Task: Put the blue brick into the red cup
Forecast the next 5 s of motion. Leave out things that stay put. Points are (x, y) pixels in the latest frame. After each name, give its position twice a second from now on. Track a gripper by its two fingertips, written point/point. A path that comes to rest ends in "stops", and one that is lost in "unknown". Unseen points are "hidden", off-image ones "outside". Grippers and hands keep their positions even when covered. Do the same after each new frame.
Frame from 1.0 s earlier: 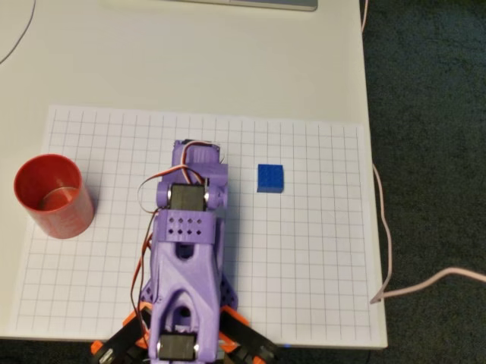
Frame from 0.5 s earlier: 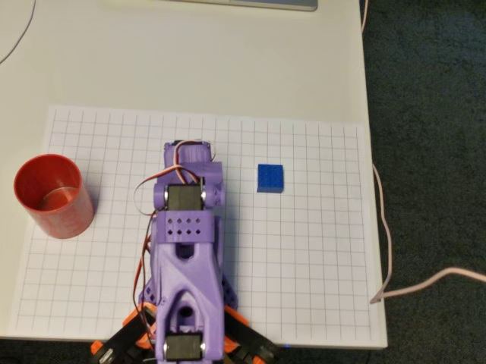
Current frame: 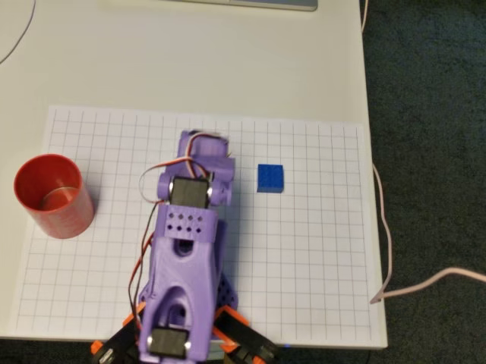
gripper: (210, 146)/(210, 146) (280, 138)/(280, 138) (314, 113)/(314, 113) (286, 143)/(286, 143) (276, 159)/(276, 159) (257, 174)/(257, 174) (256, 187)/(254, 138) (265, 190)/(265, 129) (266, 204)/(265, 167) (276, 195)/(277, 179) (265, 76)/(268, 55)

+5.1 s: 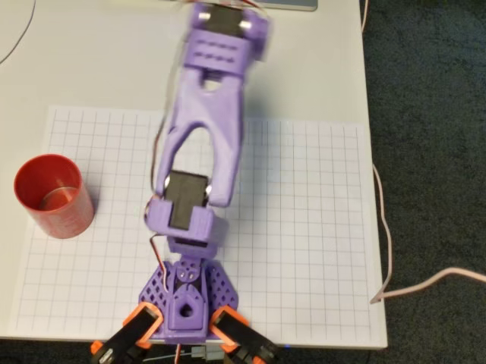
blue brick: hidden hidden (36, 180) hidden (52, 202) stops
gripper: (227, 60)/(227, 38) (42, 131)/(25, 113) (47, 186)/(27, 173) (57, 182)/(32, 164) (60, 178)/outside (59, 184)/(57, 182) (85, 108)/(85, 108) (230, 32)/(230, 32) (202, 84)/(202, 84) (196, 122)/(196, 122) (197, 169)/(197, 169)

